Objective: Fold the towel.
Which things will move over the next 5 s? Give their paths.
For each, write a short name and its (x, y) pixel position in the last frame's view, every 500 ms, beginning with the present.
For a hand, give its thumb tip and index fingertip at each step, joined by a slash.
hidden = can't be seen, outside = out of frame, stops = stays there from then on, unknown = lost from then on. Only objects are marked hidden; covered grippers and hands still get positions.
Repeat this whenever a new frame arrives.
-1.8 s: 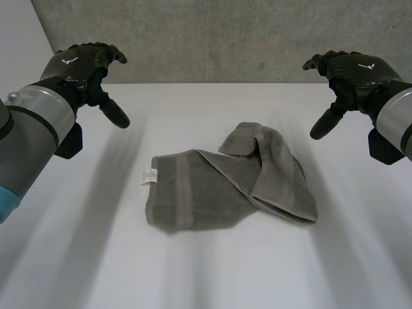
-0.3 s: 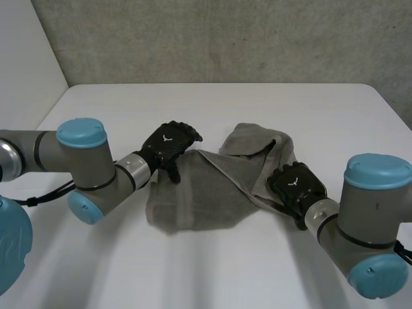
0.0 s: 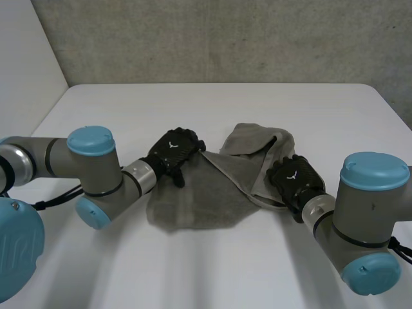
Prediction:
gray towel: (228, 181) (225, 180) (225, 183) (227, 187) (228, 189) (214, 116) (212, 132) (217, 175) (220, 182) (237, 189) (252, 192)
left hand: (181, 185)/(203, 149) (188, 170)/(203, 148) (188, 169)/(203, 146) (182, 172)/(195, 154) (174, 182)/(185, 167) (134, 84)/(142, 64) (134, 135)/(142, 116) (146, 214)/(157, 198) (145, 219)/(155, 202) (145, 223)/(155, 205) (146, 223)/(156, 206)
right hand: (293, 214)/(270, 178) (281, 199)/(262, 174) (274, 196)/(257, 177) (279, 203)/(261, 184) (283, 196)/(265, 177) outside outside (317, 202)/(304, 167) (337, 191)/(326, 170) (377, 202)/(371, 169) (363, 209)/(351, 155)

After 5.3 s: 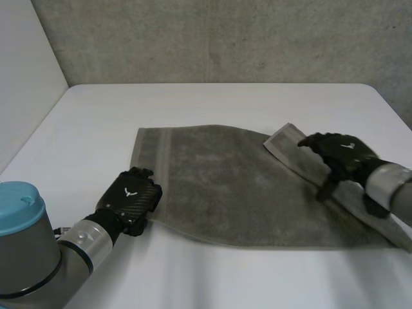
gray towel: (252, 192) (252, 192) (255, 192) (256, 192) (260, 190) (264, 187) (265, 186) (267, 185) (259, 176) (255, 172) (257, 174)
left hand: (145, 222)/(156, 205) (145, 222)/(156, 205) (144, 221)/(154, 205) (143, 220)/(153, 204) (143, 221)/(153, 204) (142, 219)/(152, 203) (141, 215)/(151, 200) (141, 212)/(150, 197) (130, 195)/(138, 183) (123, 188)/(131, 177) (125, 195)/(132, 184)
right hand: (321, 198)/(299, 144) (312, 182)/(292, 140) (348, 161)/(332, 118) (355, 172)/(336, 131) (355, 159)/(339, 119) (367, 158)/(352, 116) (370, 180)/(350, 135) (373, 202)/(348, 154) (358, 221)/(336, 175) (356, 226)/(338, 189) (371, 210)/(364, 191)

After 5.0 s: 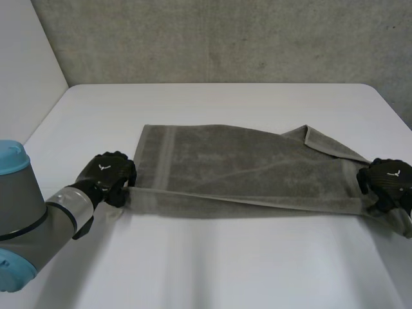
gray towel: (257, 174) (248, 171) (249, 143) (235, 115) (227, 121) (231, 145) (234, 168) (235, 177) stops
left hand: (125, 195)/(132, 184) (125, 183)/(131, 173) (118, 120)/(125, 109) (110, 100)/(116, 88) (107, 117)/(113, 104) (108, 128)/(115, 116) (110, 140)/(118, 129) (114, 147)/(122, 129) (120, 150)/(127, 121) (124, 154)/(130, 117) (118, 162)/(127, 123)
right hand: (371, 210)/(364, 191) (366, 188)/(356, 178) (359, 113)/(347, 99) (349, 95)/(337, 82) (348, 119)/(337, 108) (348, 130)/(338, 121) (349, 140)/(339, 133) (345, 146)/(334, 130) (339, 147)/(325, 116) (337, 153)/(320, 110) (357, 180)/(332, 133)

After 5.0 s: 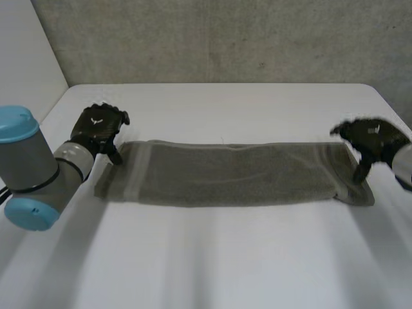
gray towel: (234, 174) (234, 174) (272, 180) (260, 183) (239, 185) (240, 186) (241, 187) (241, 187) (240, 186) (236, 184) (224, 187)
left hand: (118, 162)/(127, 123) (120, 176)/(132, 138) (120, 175)/(130, 134) (126, 175)/(136, 134) (142, 182)/(154, 139) (184, 204)/(201, 158) (170, 207)/(184, 163) (146, 194)/(158, 149) (155, 190)/(165, 144) (153, 188)/(163, 142) (155, 175)/(163, 128)
right hand: (357, 180)/(332, 133) (353, 201)/(339, 180) (400, 139)/(385, 117) (308, 148)/(295, 127) (229, 179)/(214, 155) (316, 217)/(294, 176) (305, 196)/(289, 174) (276, 195)/(256, 166) (309, 216)/(295, 191) (301, 199)/(290, 181) (275, 200)/(257, 166)

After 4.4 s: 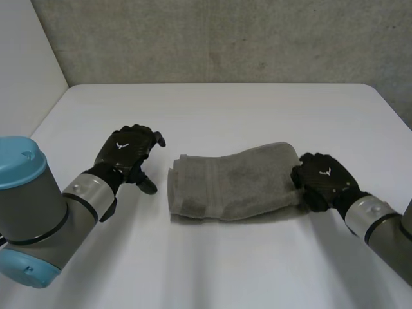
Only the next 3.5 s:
gray towel: (238, 183) (226, 186) (214, 189) (207, 191) stops
left hand: (153, 191)/(163, 145) (155, 177)/(163, 131) (157, 164)/(164, 117) (174, 180)/(183, 135) (178, 202)/(185, 163) (157, 152)/(164, 102) (130, 114)/(132, 87) (125, 111)/(125, 74)
right hand: (306, 199)/(297, 184) (280, 200)/(264, 169) (254, 201)/(230, 154) (239, 202)/(221, 148) (230, 215)/(216, 166) (276, 149)/(265, 86) (309, 130)/(303, 64) (315, 128)/(310, 62)

